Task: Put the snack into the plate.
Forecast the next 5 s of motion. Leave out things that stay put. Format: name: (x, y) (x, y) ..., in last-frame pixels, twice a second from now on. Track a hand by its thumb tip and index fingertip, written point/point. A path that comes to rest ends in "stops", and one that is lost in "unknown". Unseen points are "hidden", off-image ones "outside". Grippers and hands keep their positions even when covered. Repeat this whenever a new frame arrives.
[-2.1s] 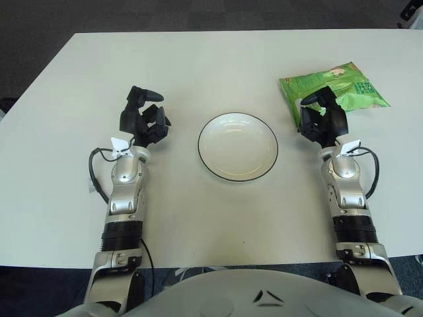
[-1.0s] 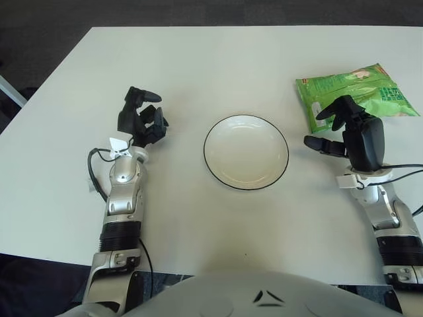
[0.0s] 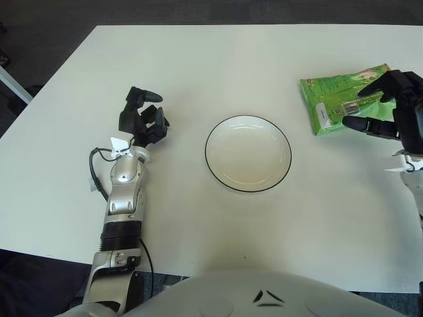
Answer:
green snack bag: (358, 97) (358, 97) (358, 97) (357, 97) (356, 98) (355, 99) (355, 99) (356, 97) (358, 96) (352, 90) (342, 80)
right robot hand: (342, 120)/(358, 95) (353, 119)/(362, 87) (355, 120)/(357, 77) (351, 120)/(348, 71) (348, 117)/(343, 73) (344, 114)/(339, 76) (342, 111)/(339, 78) (343, 109)/(344, 78) (345, 107)/(350, 78) (341, 100)/(349, 71) (335, 91)/(342, 59)

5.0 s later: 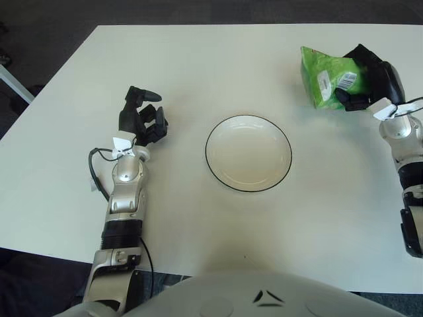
green snack bag: (342, 80) (316, 73) (290, 66) (267, 75) (259, 99) (259, 124) (264, 143) (267, 149) stops
right robot hand: (335, 91)/(342, 59) (311, 87)/(315, 50) (288, 83)/(288, 40) (268, 96)/(263, 53) (264, 120)/(253, 80) (270, 142)/(251, 105) (282, 159)/(251, 120) (289, 164)/(245, 120) (291, 158)/(246, 103) (296, 139)/(257, 79) (301, 120)/(268, 55)

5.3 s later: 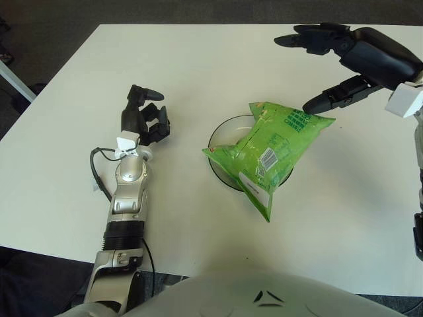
right robot hand: (303, 109)/(274, 41) (311, 96)/(302, 30) (329, 81)/(339, 19) (331, 84)/(338, 39) (328, 91)/(328, 67) (325, 98)/(321, 91) (329, 101)/(323, 96) (329, 103)/(324, 100) (321, 102)/(322, 102) (313, 100)/(321, 104) (319, 100)/(324, 105)

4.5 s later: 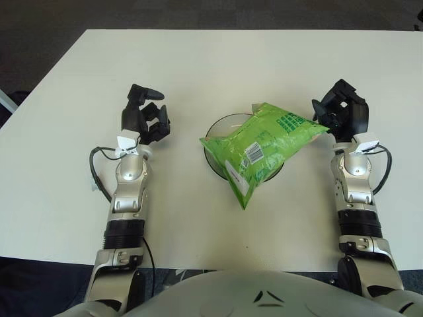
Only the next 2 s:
right robot hand: (313, 100)/(321, 104) (319, 100)/(324, 105) (320, 100)/(329, 105) (319, 100)/(330, 106) (315, 102)/(324, 109)

